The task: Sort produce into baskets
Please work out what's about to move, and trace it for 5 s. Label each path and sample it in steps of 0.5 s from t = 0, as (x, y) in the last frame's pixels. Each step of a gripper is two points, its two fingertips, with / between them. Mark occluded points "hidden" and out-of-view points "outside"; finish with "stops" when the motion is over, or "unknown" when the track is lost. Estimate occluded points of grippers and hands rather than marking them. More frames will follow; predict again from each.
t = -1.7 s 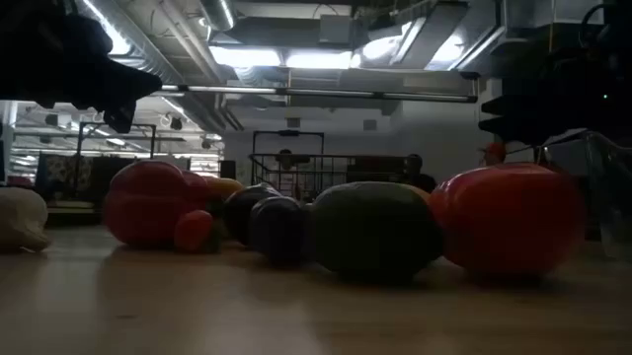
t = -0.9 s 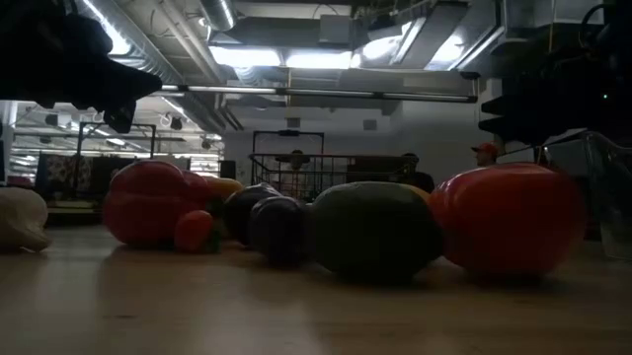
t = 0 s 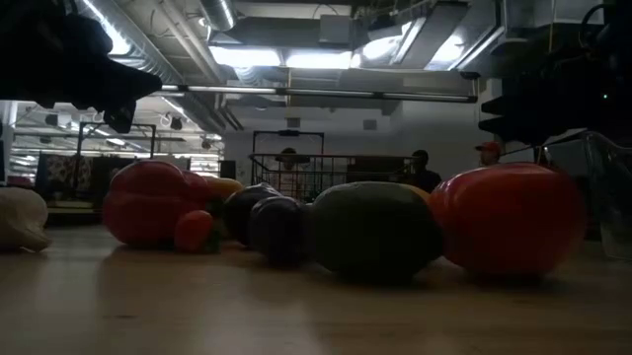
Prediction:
robot's left gripper: (160, 84)/(160, 84) (160, 84)/(160, 84) (160, 84)/(160, 84) (160, 83)/(160, 83) (163, 86)/(163, 86) (170, 66)/(166, 54) (185, 44)/(177, 19) (237, 49)/(237, 27) (264, 102)/(277, 77) (241, 135)/(270, 96) (248, 131)/(280, 80)

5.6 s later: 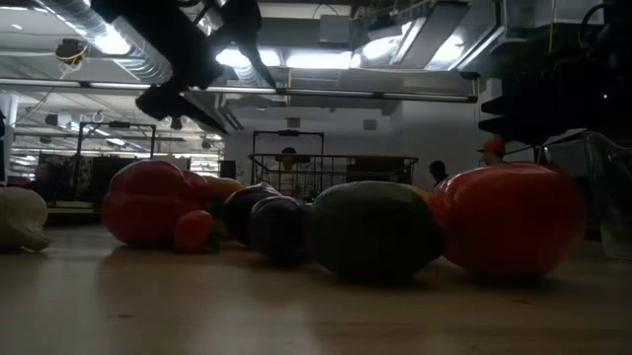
yellow bell pepper: (219, 204) (219, 204) (219, 204) (219, 204) (219, 204) (221, 198) (223, 193) (246, 164) (298, 107) (322, 104) (328, 126)
robot's left gripper: (231, 130)/(274, 87) (208, 138)/(268, 118) (190, 172)/(255, 166) (191, 192)/(255, 189) (190, 209)/(252, 209) (209, 210)/(265, 205) (209, 209)/(253, 207) (222, 169)/(265, 156) (289, 118)/(318, 92) (322, 99)/(343, 72) (321, 139)/(345, 121)

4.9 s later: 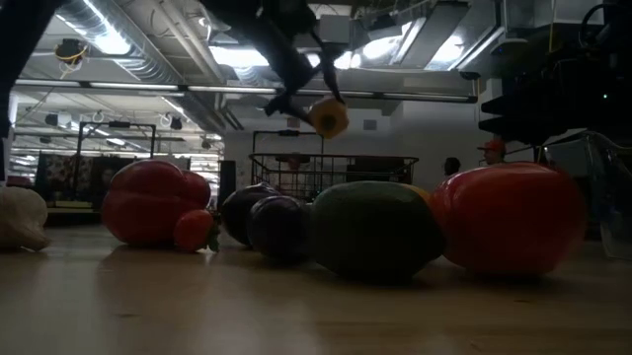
yellow bell pepper: (328, 117) (331, 160) (331, 189) (330, 197) (329, 201) stops
robot's left gripper: (319, 127)/(343, 109) (324, 176)/(348, 160) (322, 203)/(348, 189) (317, 204)/(343, 193) (315, 203)/(345, 193) (341, 167)/(365, 153) (344, 99)/(363, 75) (288, 73)/(299, 41) (229, 82)/(197, 53) (204, 138)/(151, 122) (194, 188)/(136, 184)

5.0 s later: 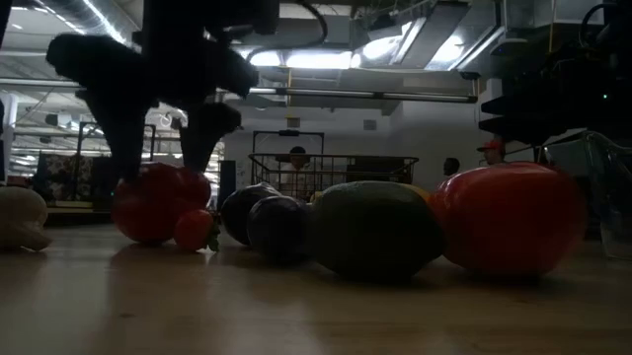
red bell pepper: (160, 204) (155, 204) (158, 205) (207, 178) (285, 108) (324, 109) (312, 171) (306, 180) (299, 190) (294, 198) (291, 199)
dark purple eggplant: (252, 215) (252, 215) (252, 215) (267, 213) stops
robot's left gripper: (194, 188)/(136, 184) (192, 204)/(136, 203) (189, 205)/(148, 204) (231, 175)/(212, 168) (291, 112)/(292, 98) (316, 110)/(331, 102) (303, 164)/(321, 163) (285, 182)/(303, 186) (291, 184)/(309, 189) (293, 184)/(313, 188) (311, 142)/(329, 143)

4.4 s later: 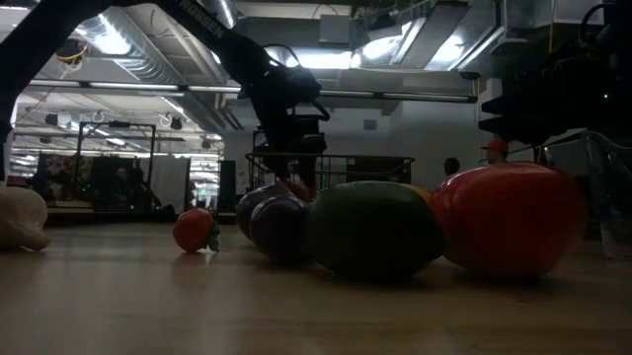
long green vegetable: hidden hidden hidden hidden hidden hidden hidden hidden hidden (309, 162) (304, 126)
robot's left gripper: (293, 184)/(313, 188) (307, 153)/(325, 155) (324, 108)/(345, 93) (318, 98)/(337, 71) (297, 113)/(321, 83) (266, 182)/(295, 169) (272, 210)/(303, 200) (275, 234)/(297, 233) (281, 233)/(292, 233) (291, 200)/(301, 197) (300, 136)/(310, 128)
robot's right gripper: (485, 104)/(482, 123) (485, 104)/(482, 123) (485, 104)/(482, 123) (485, 104)/(482, 123) (485, 104)/(482, 123) (487, 80)/(482, 109) (509, 10)/(491, 54) outside/(490, 26) (466, 22)/(456, 63) (447, 59)/(443, 95) (434, 61)/(430, 96)

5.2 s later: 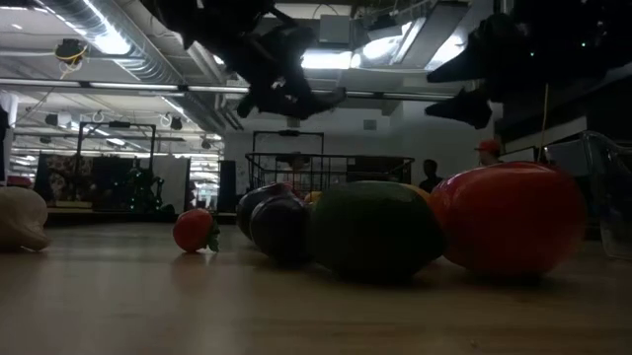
long green vegetable: (300, 102) (311, 103) (306, 125) (301, 146) (300, 159) (300, 167) (302, 183) (304, 196) hidden hidden hidden
robot's left gripper: (309, 114)/(319, 106) (319, 119)/(329, 113) (308, 153)/(315, 155) (303, 156)/(310, 157) (297, 166)/(304, 169) (295, 167)/(303, 170) (295, 166)/(305, 170) (296, 152)/(306, 154) (298, 121)/(309, 121) (305, 118)/(316, 117) (305, 119)/(316, 118)
robot's right gripper: (429, 68)/(427, 103) (421, 91)/(421, 122) (421, 93)/(421, 125) (421, 93)/(421, 125) (421, 93)/(421, 125) (421, 93)/(421, 125) (423, 33)/(407, 71) (412, 36)/(387, 56) (426, 150)/(379, 146) (431, 217)/(386, 201) (425, 219)/(395, 209)

